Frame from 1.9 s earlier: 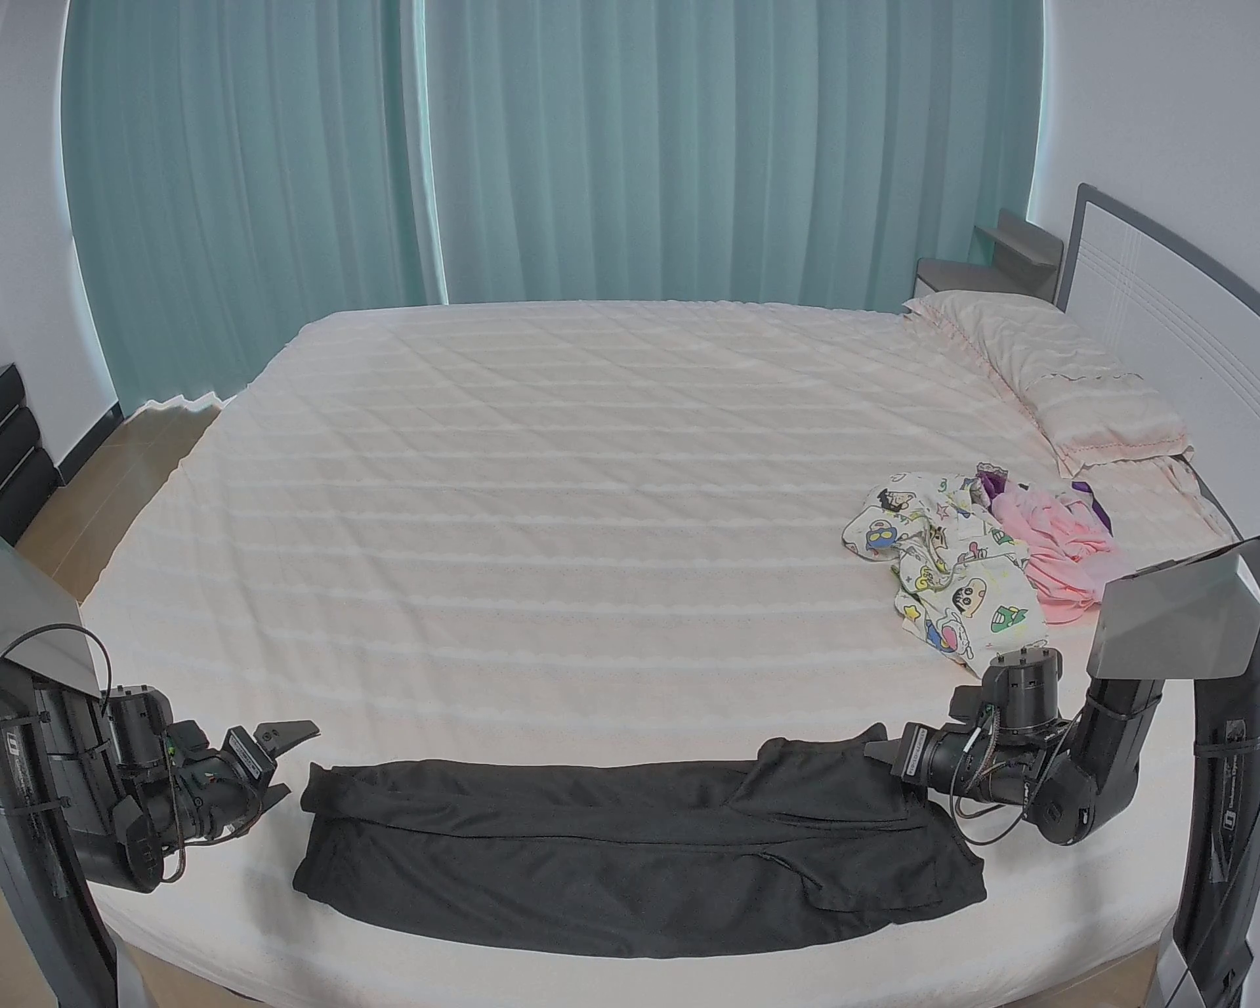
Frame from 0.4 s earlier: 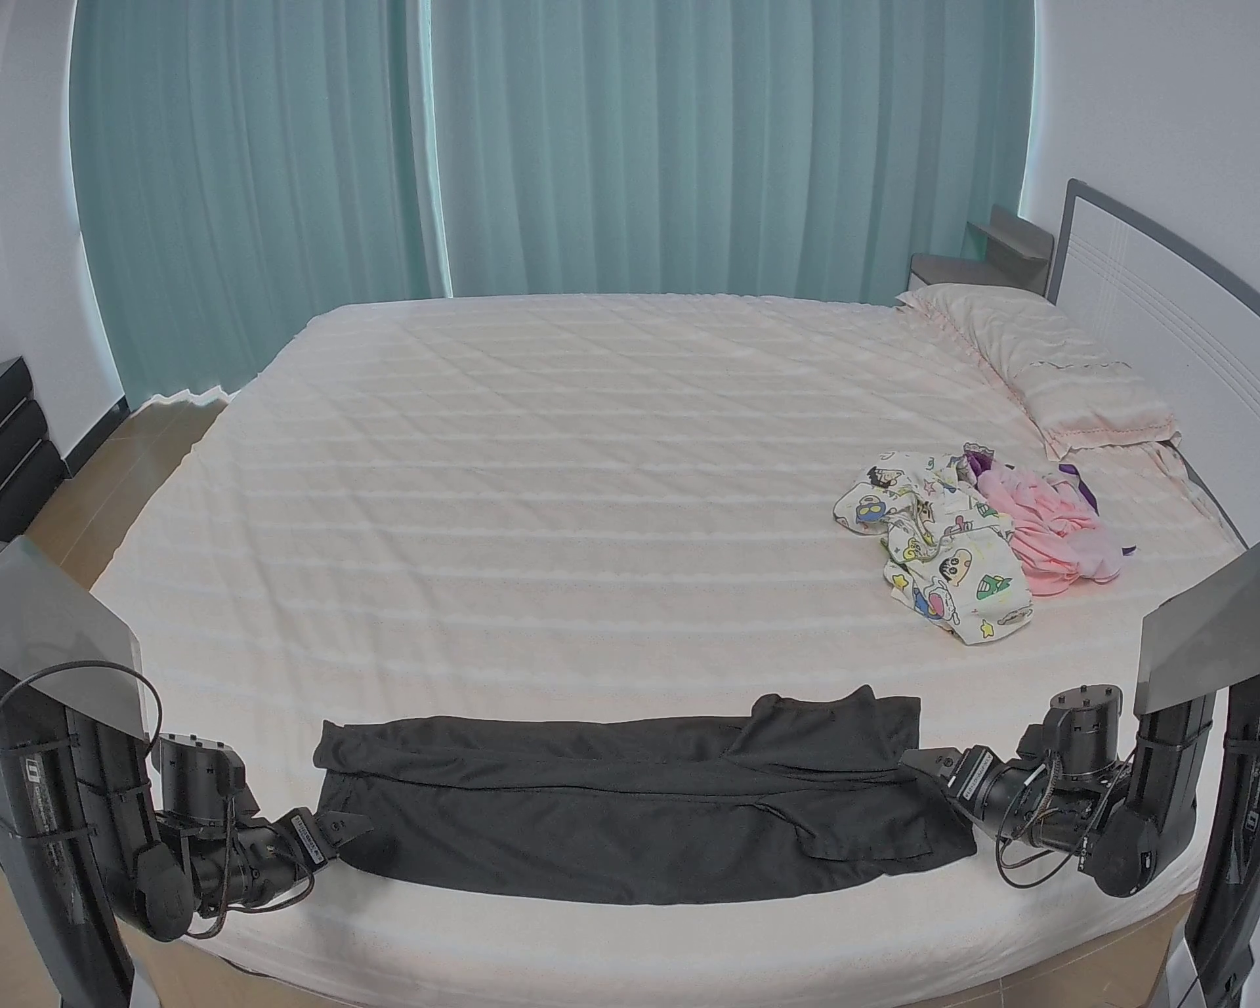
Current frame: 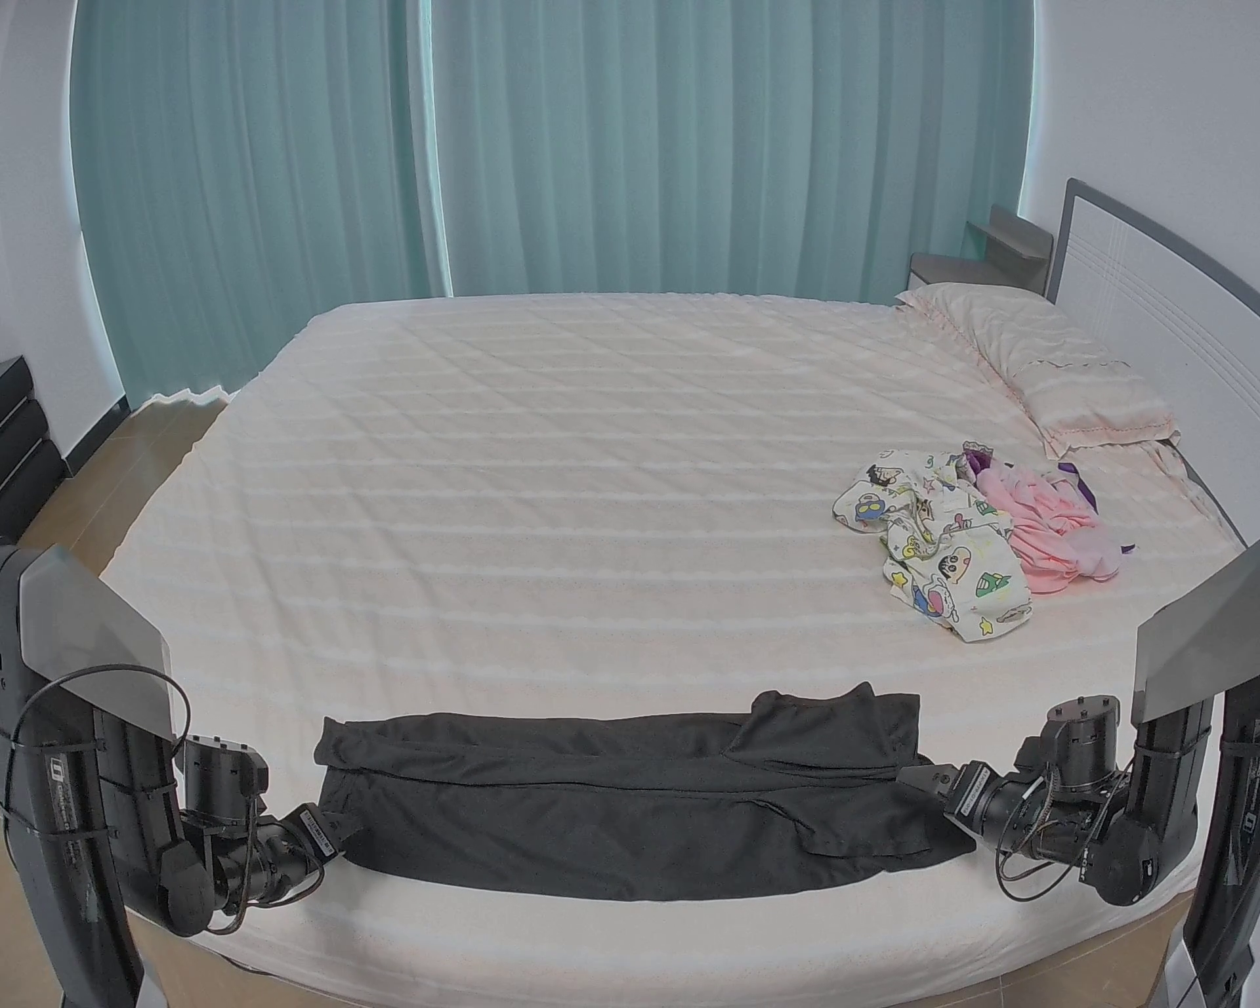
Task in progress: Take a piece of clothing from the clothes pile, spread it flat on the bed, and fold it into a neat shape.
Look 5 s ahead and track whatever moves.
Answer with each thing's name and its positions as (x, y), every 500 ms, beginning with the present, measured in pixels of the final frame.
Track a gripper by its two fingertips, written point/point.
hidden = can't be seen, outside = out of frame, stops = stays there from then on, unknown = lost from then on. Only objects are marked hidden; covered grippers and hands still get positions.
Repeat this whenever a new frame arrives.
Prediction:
robot's left gripper: (309, 857)/(356, 825) (321, 854)/(324, 852) (312, 863)/(316, 862) (313, 867)/(317, 865) (307, 874)/(311, 872) (295, 877)/(312, 871) (243, 843)/(311, 815) (271, 760)/(331, 723) (307, 713)/(360, 688) (323, 740)/(361, 729) (324, 738)/(327, 737)
robot's right gripper: (904, 773)/(955, 813) (909, 811)/(965, 844) (915, 825)/(974, 857) (928, 839)/(965, 858) (954, 869)/(957, 870) (944, 870)/(971, 878) (940, 828)/(1003, 854) (942, 815)/(1004, 842) (939, 819)/(1001, 845) (935, 824)/(998, 850) (939, 810)/(1001, 837)

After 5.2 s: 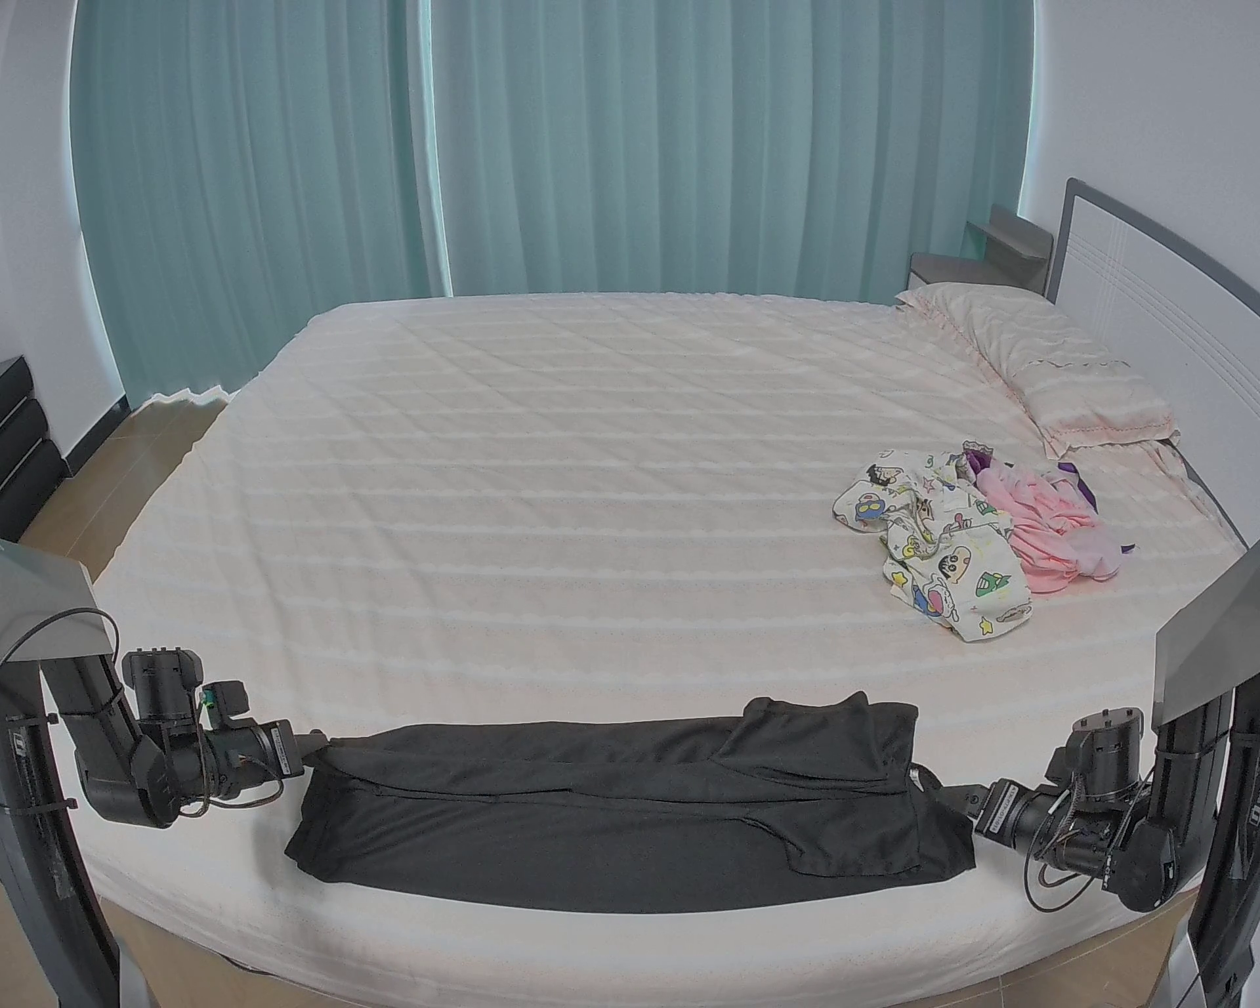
robot's left gripper: (320, 739)/(323, 739) (321, 744)/(324, 743) (321, 744)/(324, 744) (320, 745)/(324, 744) (315, 741)/(318, 740) (311, 750)/(327, 747) (282, 722)/(335, 697) (319, 716)/(377, 682) (343, 733)/(390, 712) (348, 703)/(352, 702) (343, 699)/(347, 697)
robot's right gripper: (944, 794)/(1004, 823) (937, 730)/(995, 761) (872, 715)/(936, 744) (882, 710)/(894, 716) (902, 686)/(905, 688) (904, 684)/(912, 691) (887, 662)/(936, 708) (877, 678)/(927, 723) (871, 682)/(922, 727) (871, 672)/(921, 718) (872, 663)/(921, 709)

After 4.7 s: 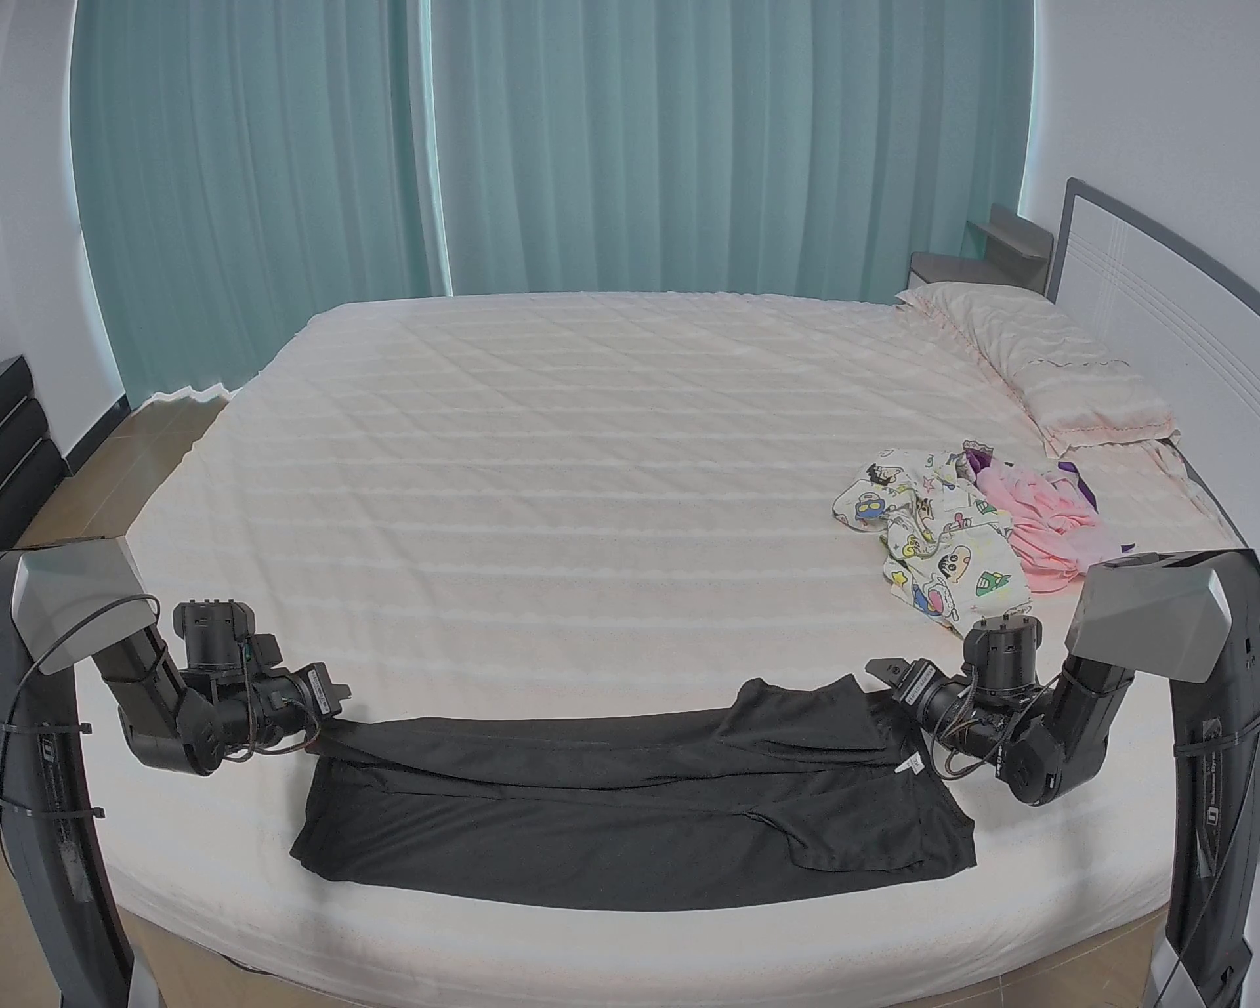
black shirt: (640, 801) (640, 801) (642, 801) (642, 801) (642, 801) (642, 801) (642, 801) (641, 802) (637, 804) (618, 805) (560, 804)
robot's left gripper: (343, 692)/(347, 691) (344, 707)/(348, 705) (310, 723)/(367, 696) (292, 733)/(355, 723) (307, 766)/(371, 761) (316, 760)/(378, 759) (319, 764)/(383, 774) (322, 770)/(387, 781) (353, 774)/(359, 774) (318, 754)/(324, 755) (259, 725)/(264, 725)
robot's right gripper: (872, 665)/(922, 711) (881, 673)/(914, 703) (904, 696)/(907, 699) (911, 701)/(914, 704) (890, 677)/(937, 722) stops

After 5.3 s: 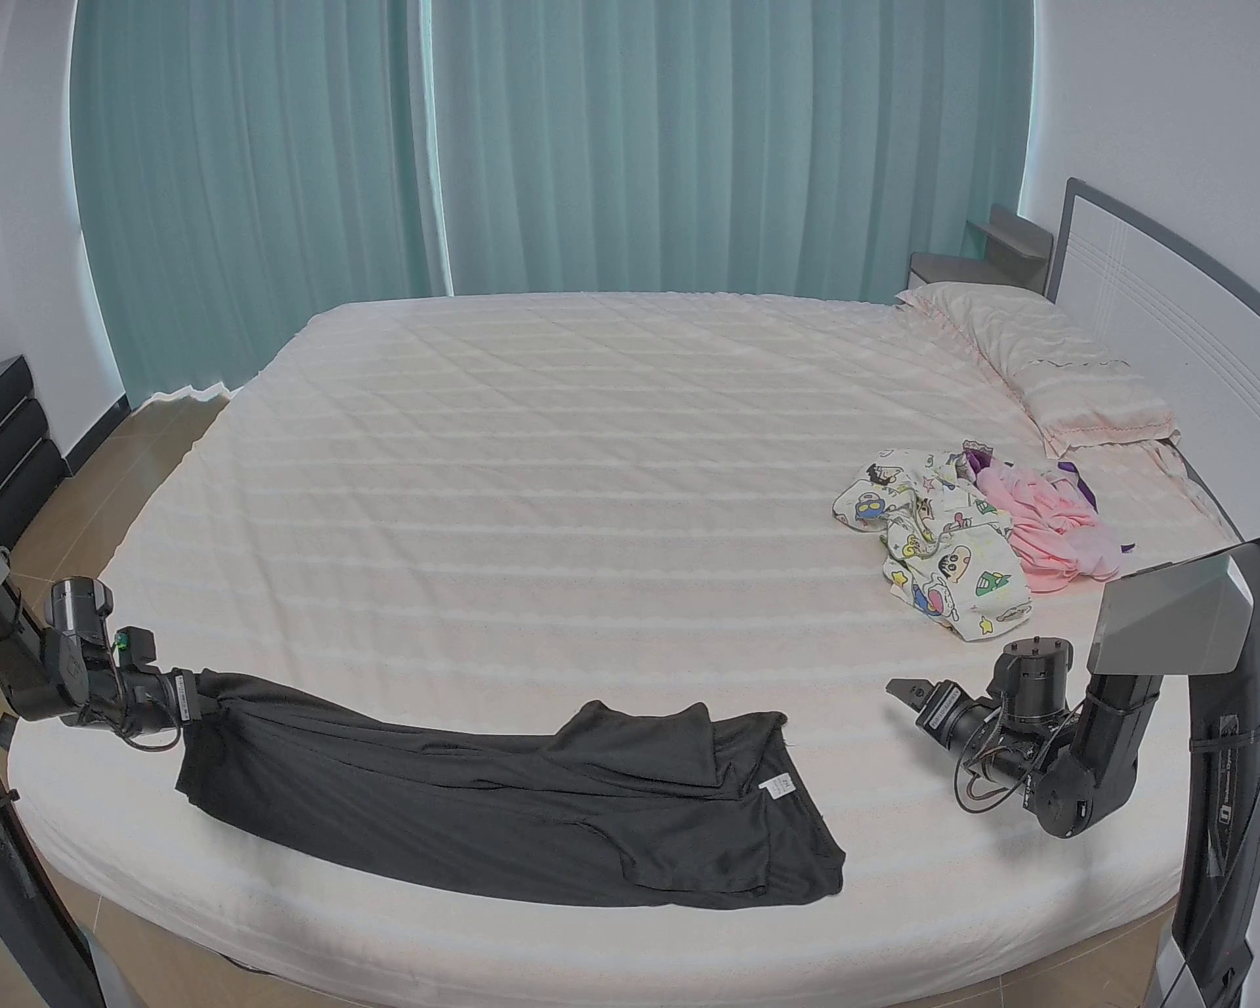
black shirt: (520, 803) (510, 805) (545, 807) (565, 809) (533, 811) (471, 816) (458, 822) (457, 824) (459, 810) (460, 796) (509, 796)
robot's left gripper: (212, 708)/(217, 707) (220, 711)/(226, 710) (335, 721)/(343, 720) (431, 731)/(440, 730) (461, 738)/(471, 737) (494, 744)/(503, 742) (507, 752)/(545, 746) (492, 738)/(593, 713) (461, 782)/(552, 737) (431, 802)/(507, 742) (385, 805)/(449, 738)
robot's right gripper: (893, 684)/(942, 731) (892, 686)/(941, 732) (892, 686)/(941, 732) (890, 686)/(939, 733) (891, 685)/(940, 731) (891, 684)/(940, 730) (890, 685)/(939, 731) (890, 686)/(939, 732) (885, 690)/(935, 736) (871, 699)/(922, 743) (845, 711)/(899, 753)

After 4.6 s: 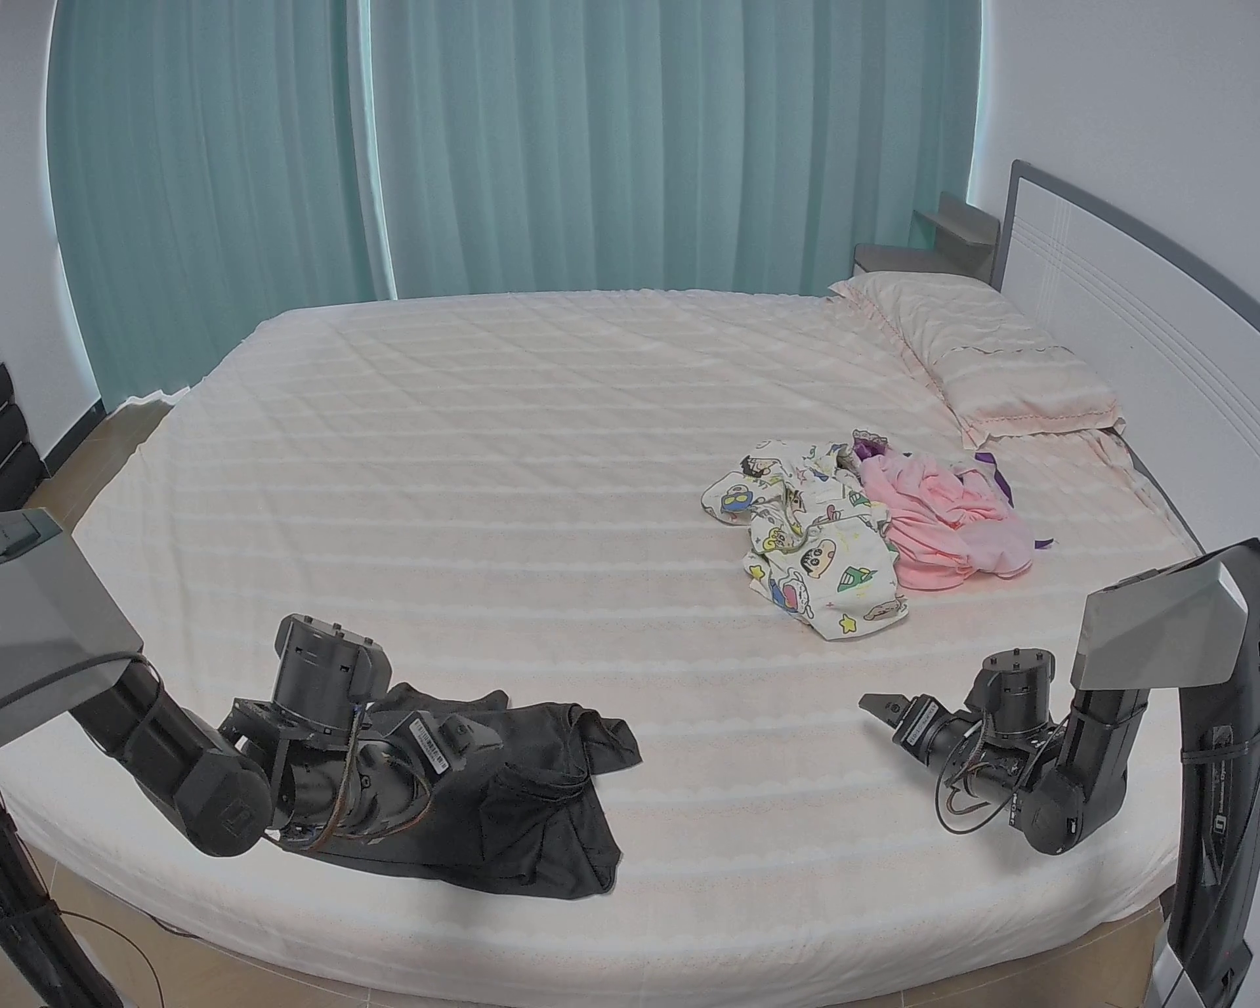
black shirt: (461, 793) (521, 797) (580, 801) (636, 807) (681, 811) stops
robot's left gripper: (422, 804)/(495, 742) (381, 802)/(443, 734) (366, 793)/(425, 724) (373, 804)/(429, 733) (375, 818)/(432, 748) (378, 824)/(435, 756) (378, 827)/(436, 759) stops
robot's right gripper: (866, 699)/(917, 744) (844, 708)/(898, 751) (802, 706)/(868, 739) (721, 753)/(811, 746) (715, 792)/(803, 768) (743, 795)/(778, 785) (798, 797)/(802, 796) (864, 855)/(868, 854) (847, 857)/(916, 840) (817, 773)/(887, 773) (776, 743)/(847, 748)

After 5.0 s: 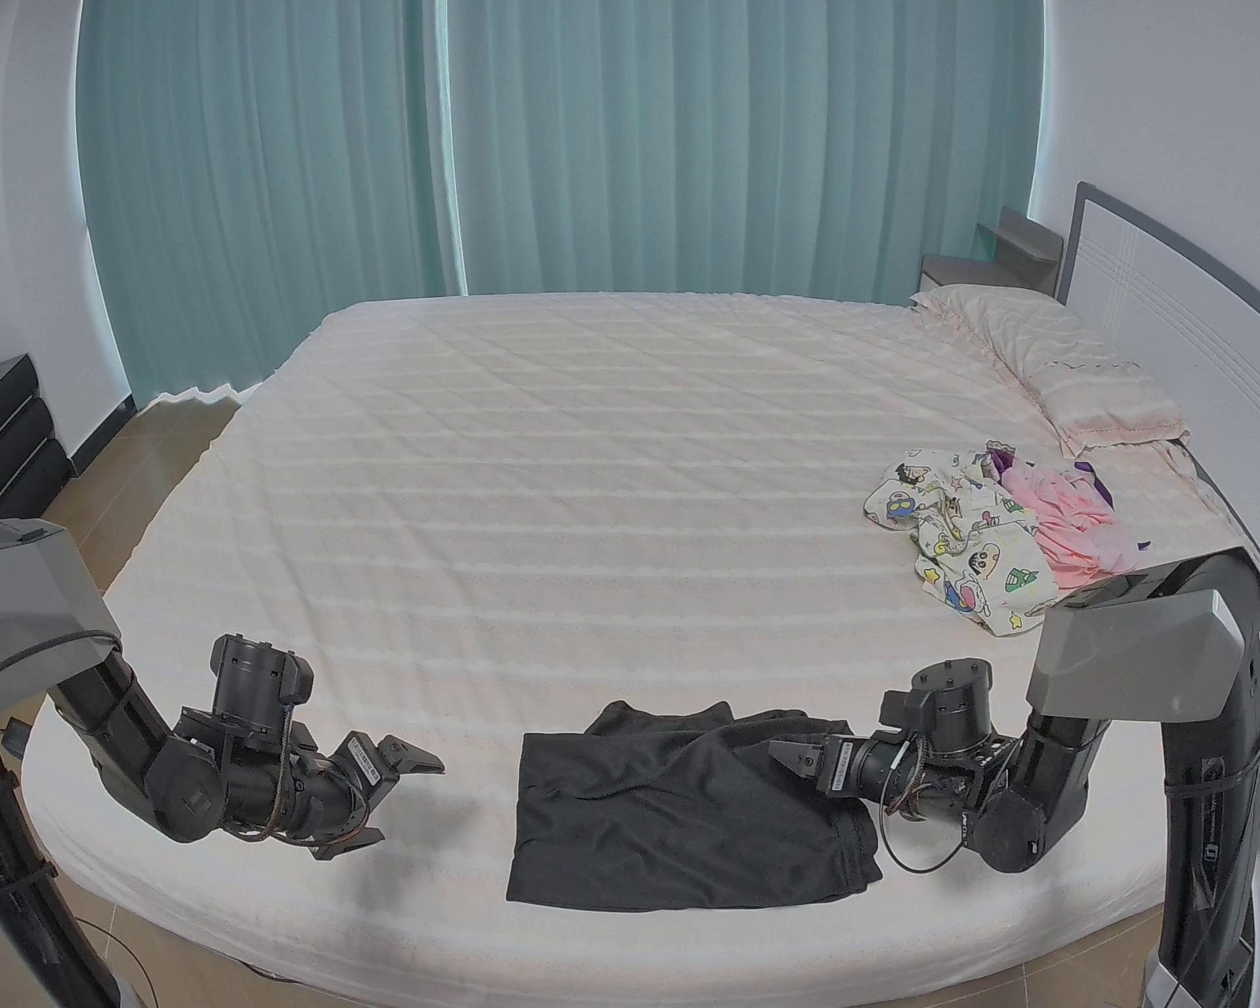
robot's right gripper: (776, 743)/(847, 748) (819, 719)/(823, 720) (833, 716)/(836, 718) (818, 700)/(873, 733) (838, 782)/(902, 796) (821, 823)/(884, 826) (858, 856)/(862, 856) (866, 873)/(870, 873) (845, 863)/(903, 859) (832, 836)/(895, 839) (820, 870)/(885, 867)

